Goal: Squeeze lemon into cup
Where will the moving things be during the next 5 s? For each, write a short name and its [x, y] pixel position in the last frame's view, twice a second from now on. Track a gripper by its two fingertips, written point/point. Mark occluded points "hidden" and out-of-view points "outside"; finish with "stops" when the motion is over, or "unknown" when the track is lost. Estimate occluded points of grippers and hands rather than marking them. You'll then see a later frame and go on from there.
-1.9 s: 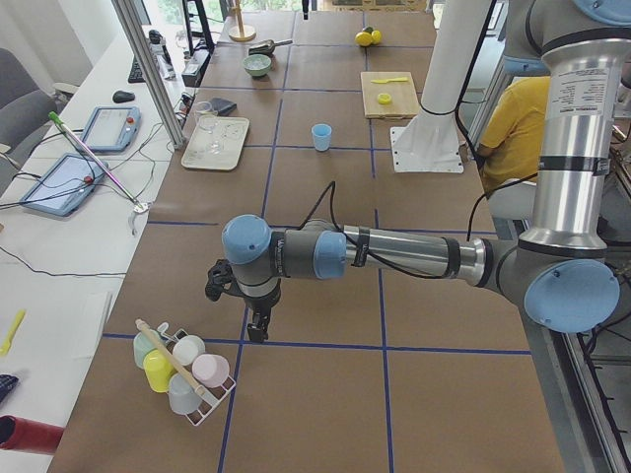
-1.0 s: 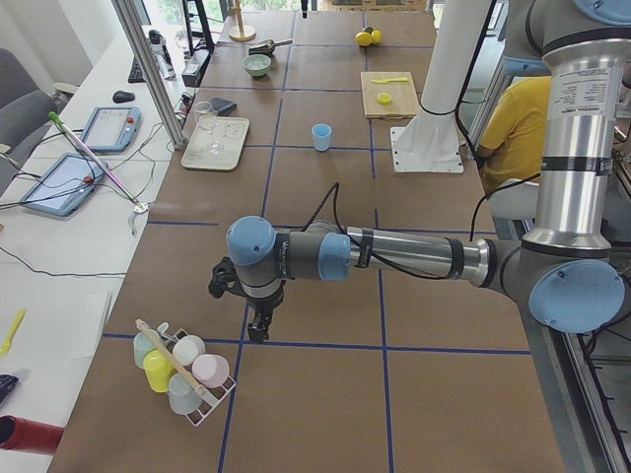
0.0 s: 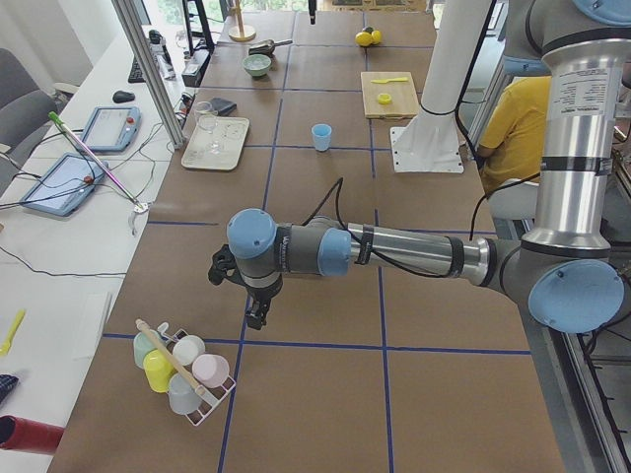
robot's left gripper: [262, 322]/[277, 289] [260, 318]/[275, 285] [259, 315]/[275, 283] [259, 310]/[275, 277] [259, 309]/[275, 276] [259, 309]/[275, 276] [259, 308]/[275, 276] [259, 307]/[275, 274] stops
robot's right gripper: [312, 23]/[312, 19] [325, 34]/[324, 30] [342, 62]/[341, 57] [365, 86]/[363, 78] [377, 92]/[374, 83] [381, 96]/[377, 86] [383, 102]/[379, 91] stops

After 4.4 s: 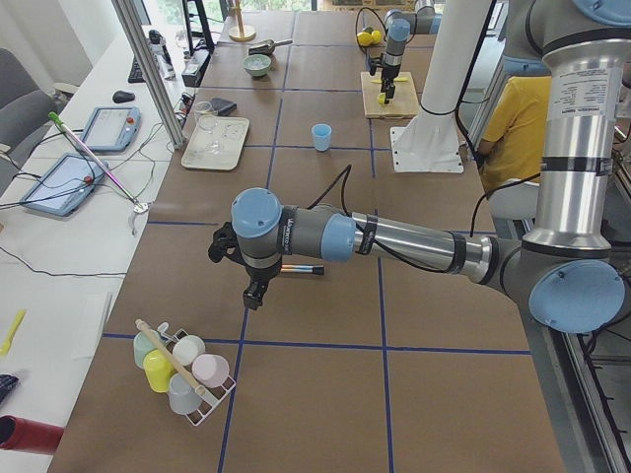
yellow lemon slice: [384, 97] [383, 94] [383, 92] [383, 90] [370, 87] [356, 84] [333, 99] hidden hidden hidden hidden
robot's right gripper: [383, 103]/[380, 92] [383, 102]/[381, 94] [384, 100]/[382, 93] [384, 95]/[383, 91] [379, 93]/[378, 89] [357, 94]/[356, 90] [329, 110]/[330, 105] [322, 122]/[323, 117] [317, 129]/[319, 123] [318, 130]/[320, 120] [314, 114]/[318, 105]

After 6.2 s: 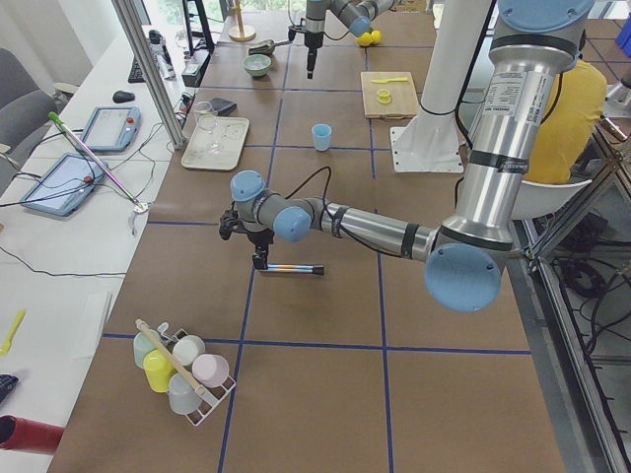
steel muddler with black tip: [292, 269] [292, 269] [292, 269] [292, 269] [290, 269] [291, 235] [293, 179] [295, 122] [302, 110] [310, 105] [315, 106]
robot's left gripper: [265, 268]/[270, 245] [270, 274]/[276, 253] [272, 278]/[278, 258] [274, 278]/[277, 264] [274, 275]/[276, 268] [268, 251]/[271, 244] [268, 171]/[272, 165] [284, 111]/[290, 107] [299, 91]/[305, 88] [305, 90]/[311, 87] [306, 96]/[312, 93]
robot's right gripper: [308, 78]/[310, 69] [308, 78]/[310, 69] [308, 79]/[310, 70] [308, 78]/[310, 69] [309, 76]/[311, 67] [311, 73]/[312, 65] [309, 69]/[311, 61] [304, 67]/[305, 58] [299, 58]/[300, 49] [298, 51]/[300, 42] [297, 50]/[300, 41]

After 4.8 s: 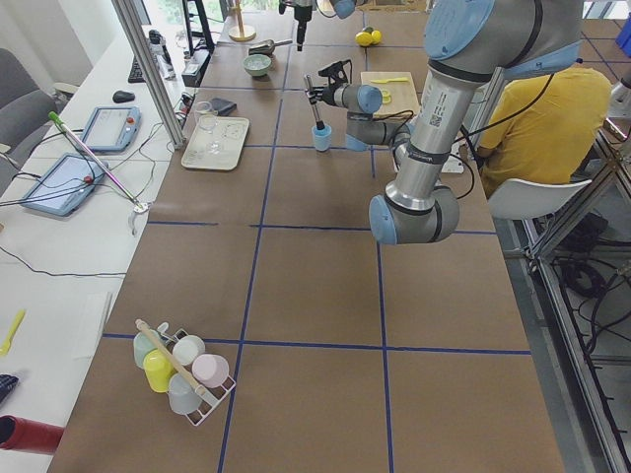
steel muddler with black tip: [314, 102] [315, 111] [315, 105] [314, 97] [308, 102] [294, 123] [280, 144] [278, 179] [282, 220] [286, 255] [291, 261]
robot's left gripper: [306, 93]/[311, 90] [308, 102]/[313, 100] [311, 110]/[316, 108] [311, 100]/[316, 97] [302, 68]/[308, 66] [282, 79]/[288, 76] [259, 123]/[264, 118] [258, 193]/[259, 187] [259, 237]/[261, 231] [271, 263]/[272, 256] [275, 267]/[276, 260]

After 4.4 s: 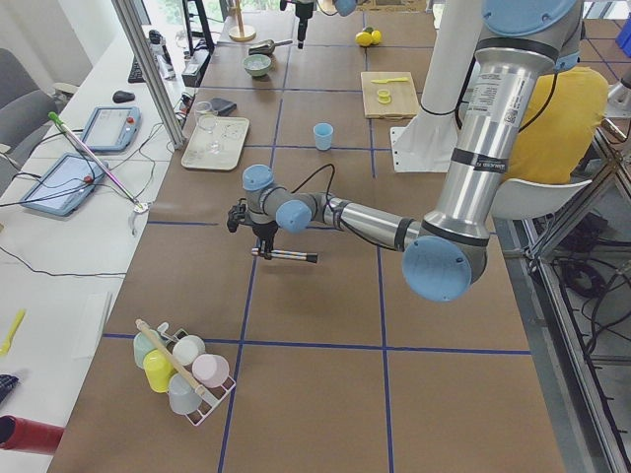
steel muddler with black tip: [285, 254] [290, 261] [294, 262] [298, 262] stops
robot's left gripper: [268, 259]/[270, 252] [275, 267]/[276, 260] [278, 267]/[279, 261] [282, 267]/[283, 260] [283, 268]/[285, 261] [285, 268]/[286, 262] [285, 271]/[287, 262] [283, 266]/[286, 249] [271, 249]/[277, 226] [259, 268]/[266, 240] [253, 292]/[256, 261]
robot's right gripper: [298, 48]/[300, 39] [299, 46]/[301, 38] [300, 46]/[302, 37] [300, 46]/[302, 37] [300, 46]/[302, 38] [300, 46]/[302, 38] [300, 46]/[302, 38] [300, 46]/[302, 37] [300, 43]/[302, 34] [299, 33]/[301, 26] [296, 21]/[297, 14]

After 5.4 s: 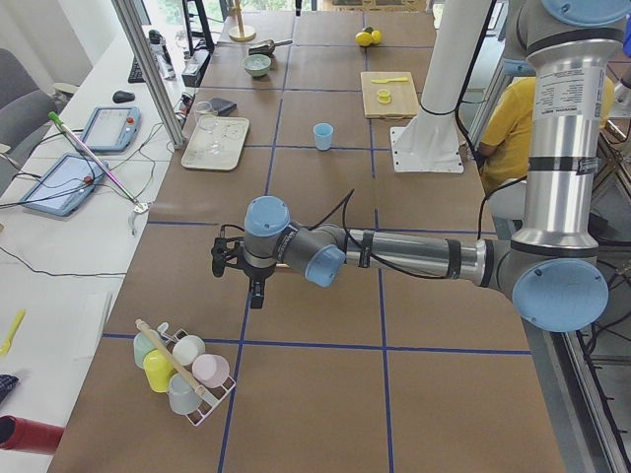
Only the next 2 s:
robot's left gripper: [254, 304]/[255, 272] [257, 324]/[265, 291] [264, 339]/[273, 305] [265, 337]/[274, 303] [273, 340]/[281, 305]

